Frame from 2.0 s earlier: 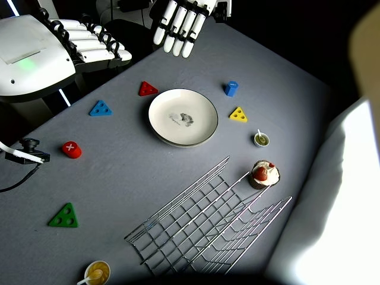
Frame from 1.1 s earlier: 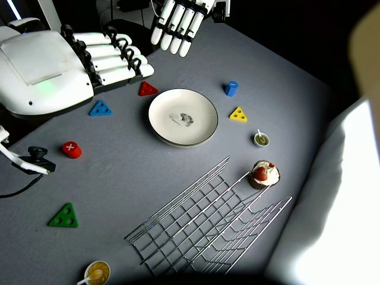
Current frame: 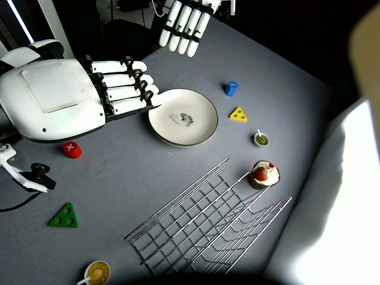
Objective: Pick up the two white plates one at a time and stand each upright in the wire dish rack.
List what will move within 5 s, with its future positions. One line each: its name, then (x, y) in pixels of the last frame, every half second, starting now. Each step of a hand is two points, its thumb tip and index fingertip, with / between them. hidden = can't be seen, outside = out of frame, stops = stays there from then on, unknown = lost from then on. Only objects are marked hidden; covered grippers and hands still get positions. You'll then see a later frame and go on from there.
white plate with central print: (183, 118) (183, 118) (183, 118) (183, 118) (184, 118) (184, 120) (184, 124) (181, 130) (179, 134) stops
left robot hand: (68, 64)/(146, 66) (77, 70)/(156, 78) (80, 77)/(153, 90) (84, 81)/(156, 97) (85, 83)/(157, 98) (87, 85)/(159, 98) (91, 88)/(159, 99) (103, 101)/(166, 100) (118, 115)/(174, 102) (128, 127)/(175, 110) (141, 138)/(180, 118)
right robot hand: (151, 3)/(162, 46) (144, 13)/(163, 61) (149, 37)/(170, 85) (150, 45)/(173, 93) (153, 52)/(176, 98) (152, 58)/(174, 103) (148, 65)/(171, 111) (142, 71)/(168, 113) (138, 75)/(165, 112) stops

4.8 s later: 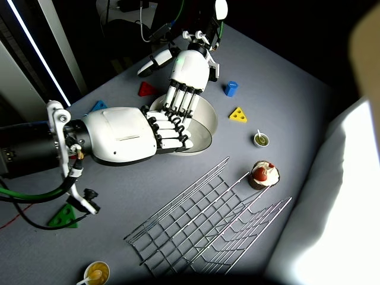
white plate with central print: (179, 134) (179, 134) (178, 131) (177, 127) (173, 121) (179, 115) (191, 111) (204, 123) (205, 181) (207, 202) (208, 218)
left robot hand: (134, 135)/(176, 117) (152, 142)/(185, 119) (157, 137)/(183, 117) (161, 131)/(181, 114) (162, 123)/(180, 106) (166, 111)/(189, 91) (176, 98)/(204, 76) (185, 98)/(229, 77) (191, 156)/(240, 135) (199, 177)/(250, 165) (206, 189)/(251, 190)
right robot hand: (139, 75)/(164, 113) (140, 75)/(164, 113) (144, 72)/(169, 113) (148, 68)/(174, 112) (168, 55)/(201, 99) (182, 43)/(220, 86) (186, 34)/(225, 79) (185, 36)/(224, 77) (185, 37)/(223, 78) stops

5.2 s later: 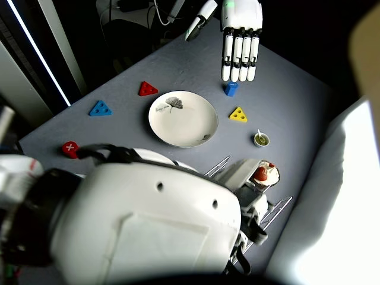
white plate with central print: (208, 223) (210, 231) (211, 233) (211, 235) (210, 237) (214, 239) (214, 241) stops
white plate with ginkgo leaf print near rim: (183, 119) (183, 119) (183, 119) (183, 119) (183, 119) (183, 119) (183, 119) (183, 119) (184, 117) (185, 114) (186, 112)
wire dish rack: (208, 221) (208, 221) (208, 221) (208, 221) (209, 222) (215, 227) stops
left robot hand: (209, 191)/(249, 199) (213, 205)/(246, 217) (213, 207)/(244, 221) (211, 211)/(240, 228) (210, 210)/(241, 231) (218, 190)/(258, 236) (227, 180)/(278, 245) (236, 171)/(297, 254) (212, 157)/(277, 211) (167, 140)/(231, 134) (148, 129)/(203, 98)
right robot hand: (186, 40)/(225, 80) (183, 39)/(221, 80) (178, 36)/(214, 79) (169, 33)/(201, 77) (164, 32)/(191, 77) (160, 34)/(184, 79) (155, 39)/(177, 84) (149, 44)/(170, 90) (149, 48)/(170, 94) (152, 52)/(175, 96) (153, 54)/(177, 98)

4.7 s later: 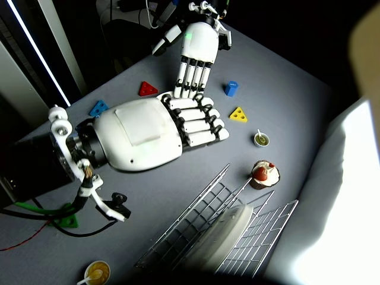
white plate with ginkgo leaf print near rim: (185, 113) (187, 111) (188, 109) (188, 109) (188, 110) (187, 111) (187, 109) (192, 107) (196, 105) (199, 126) (202, 147)
left robot hand: (148, 134)/(213, 103) (148, 127)/(197, 95) (151, 122)/(188, 92) (164, 126)/(200, 102) (173, 123)/(201, 99) (176, 122)/(194, 106) (173, 117)/(191, 99) (176, 104)/(198, 86) (179, 92)/(205, 72) (182, 111)/(212, 92) (185, 130)/(218, 112)
right robot hand: (153, 53)/(177, 97) (153, 55)/(177, 98) (153, 56)/(178, 98) (154, 56)/(178, 98) (154, 56)/(178, 98) (155, 56)/(179, 99) (158, 53)/(184, 98) (169, 42)/(198, 89) (180, 31)/(212, 80) (177, 29)/(207, 76) (174, 27)/(202, 72)

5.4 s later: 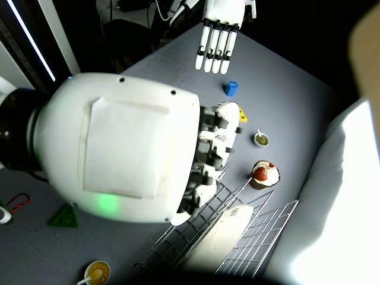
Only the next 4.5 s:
white plate with central print: (216, 243) (216, 243) (216, 243) (215, 243) (216, 242) (223, 246) (225, 248) (219, 245) (216, 243) (216, 243)
white plate with ginkgo leaf print near rim: (205, 163) (203, 181) (201, 198) (199, 213) (198, 217) (199, 222) stops
left robot hand: (187, 145)/(223, 128) (190, 160)/(225, 152) (193, 175)/(227, 176) (195, 188)/(228, 196) (195, 187)/(228, 201) (202, 166)/(243, 205) (211, 143)/(266, 201) (202, 103)/(275, 128) (146, 61)/(215, 32) (104, 64)/(161, 38)
right robot hand: (171, 25)/(198, 69) (166, 24)/(193, 69) (161, 24)/(188, 69) (157, 23)/(184, 69) (156, 22)/(185, 68) (154, 21)/(183, 68) (153, 19)/(181, 68) stops

